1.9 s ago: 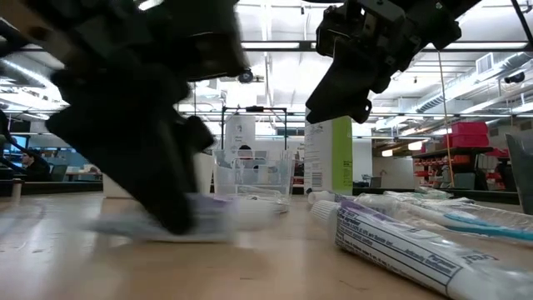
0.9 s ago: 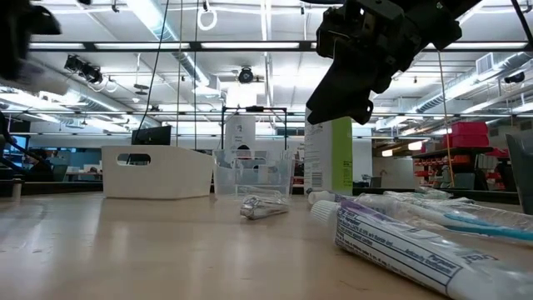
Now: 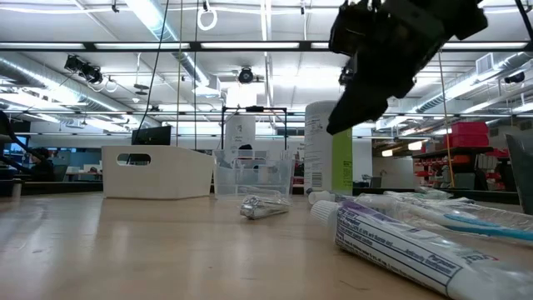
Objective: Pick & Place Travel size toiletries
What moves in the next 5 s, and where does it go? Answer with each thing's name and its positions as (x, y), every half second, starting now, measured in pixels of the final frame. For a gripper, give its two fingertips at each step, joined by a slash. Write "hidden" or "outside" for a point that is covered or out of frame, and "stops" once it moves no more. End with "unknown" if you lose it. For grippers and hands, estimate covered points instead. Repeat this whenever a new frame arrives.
silver nail clipper: (264, 208) (264, 208) (264, 208) (264, 208) (273, 208) (289, 208) (305, 208) (302, 209) (294, 210) (285, 204) (275, 166)
robot's left gripper: outside outside (118, 61)/(116, 55) (177, 79)/(173, 76) (248, 113)/(252, 103) (259, 193)/(264, 187) (286, 179)/(294, 170) (303, 154)/(286, 157) (330, 206)/(301, 217) (271, 221)/(268, 222) (225, 111)/(223, 111)
robot's right gripper: (331, 125)/(329, 133) (330, 139)/(334, 139) (345, 175)/(355, 173) (323, 168)/(330, 168) (322, 168)/(327, 168) (323, 168)/(328, 168) (325, 170)/(330, 170) (315, 158)/(318, 160) (318, 162)/(322, 164) (322, 166)/(326, 167) (322, 166)/(327, 168)

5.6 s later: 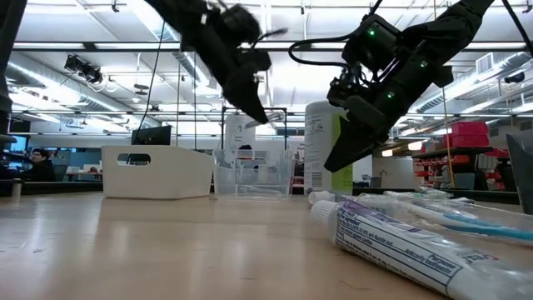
silver nail clipper: (263, 121) (253, 145) (252, 180) (253, 189) stops
robot's left gripper: (264, 120)/(265, 120) (253, 150)/(254, 150) (250, 155)/(251, 154) (231, 120)/(231, 117) (192, 58)/(188, 53) (197, 71)/(194, 66) (197, 72)/(195, 66) (196, 73)/(194, 68) (196, 74)/(193, 69) (195, 75)/(193, 70) (195, 82)/(195, 77)
robot's right gripper: (326, 168)/(330, 170) (324, 167)/(327, 168) (317, 160)/(321, 162) (321, 164)/(325, 166) (336, 186)/(340, 186) (331, 195)/(337, 194) (337, 189)/(338, 186) (345, 208)/(342, 204) (344, 205)/(344, 204) (383, 138)/(383, 138) outside

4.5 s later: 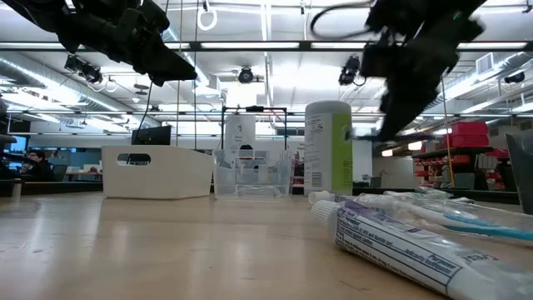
white and purple toothpaste tube: (335, 200) (335, 200) (335, 200) (335, 200) (335, 200) (335, 200) (335, 200) (328, 194) (317, 183) (278, 129) (261, 109)
robot's left gripper: (195, 75)/(193, 70) (195, 82)/(195, 77) (194, 84)/(195, 79) (194, 84)/(195, 79) (195, 81)/(196, 76) (195, 81)/(197, 76) (195, 81)/(196, 76) (195, 82)/(196, 76) (196, 75)/(196, 66) (207, 52)/(204, 39) (234, 94)/(229, 87)
robot's right gripper: (383, 138)/(383, 138) outside outside outside (498, 9)/(478, 28) (360, 76)/(357, 78) (337, 129)/(332, 134) (353, 216)/(344, 211) (351, 215)/(347, 214) (282, 137)/(283, 136) (266, 114)/(267, 112)

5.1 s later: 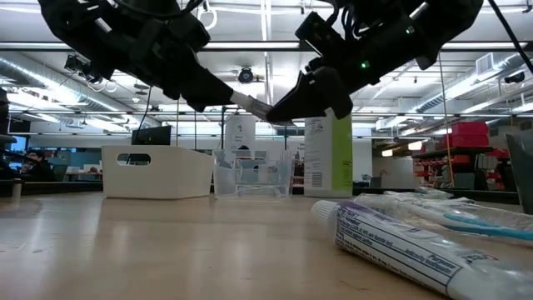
white and purple toothpaste tube: (261, 109) (261, 109) (258, 110) (232, 93) (138, 22) (37, 17) hidden hidden hidden hidden hidden
robot's left gripper: (237, 99)/(232, 93) (244, 103)/(242, 99) (243, 101)/(242, 100) (216, 87)/(214, 85) outside outside outside outside (82, 18)/outside (171, 53)/(153, 43) (201, 54)/(188, 49)
robot's right gripper: (267, 116)/(268, 114) (266, 116)/(268, 114) (265, 115)/(267, 113) (267, 116)/(272, 112) (266, 116)/(273, 111) (266, 117)/(273, 111) (264, 115)/(269, 112) (260, 100)/(266, 101) (254, 82)/(261, 87) (266, 55)/(271, 73) (358, 165)/(360, 179)

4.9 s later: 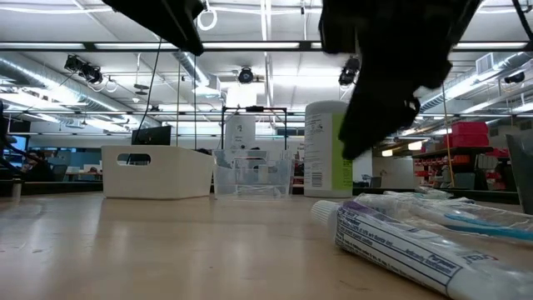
wrapped blue and white toothbrush: (456, 220) (456, 220) (405, 171) (353, 121) (309, 70) (274, 57) (264, 55) (243, 66) (217, 81) (181, 113) hidden
robot's left gripper: (199, 52)/(185, 45) (208, 62)/(196, 58) (210, 64)/(200, 60) (206, 65)/(197, 59) (210, 92)/(205, 90) (258, 63)/(259, 54) (276, 66)/(278, 56) (276, 79)/(276, 78) (238, 109)/(239, 108) (165, 133)/(166, 133) (146, 169)/(147, 170)
robot's right gripper: (347, 143)/(349, 158) (376, 162)/(377, 171) (394, 229)/(395, 227) (349, 205)/(352, 206) (268, 56)/(272, 60) (245, 32)/(249, 36) (231, 35)/(235, 39) (232, 38)/(236, 43) (268, 85)/(277, 91) (269, 85)/(278, 93) (271, 89)/(280, 96)

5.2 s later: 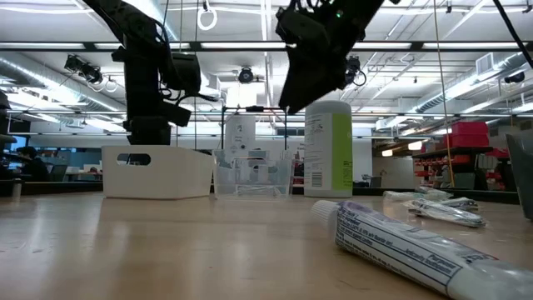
silver nail clipper: (450, 205) (450, 205) (450, 205) (450, 205) (450, 205) (424, 188) (309, 122) (295, 122) (282, 122) (276, 123) (276, 124)
robot's left gripper: (146, 170)/(147, 171) (172, 141)/(172, 140) (212, 114)/(213, 111) (239, 87)/(239, 82) (247, 72)/(247, 66) (246, 80)/(246, 75) (247, 81)/(246, 78) (270, 109)/(266, 106) (273, 109)/(268, 105) (269, 111)/(267, 110) (265, 117)/(265, 118)
robot's right gripper: (281, 106)/(290, 112) (319, 125)/(326, 126) (391, 149)/(385, 161) (448, 193)/(432, 193) (459, 216)/(441, 212) (430, 199)/(428, 199) (311, 127)/(311, 129) (293, 126)/(294, 128) (275, 122)/(276, 124) (272, 121)/(273, 123) (292, 128)/(297, 132)

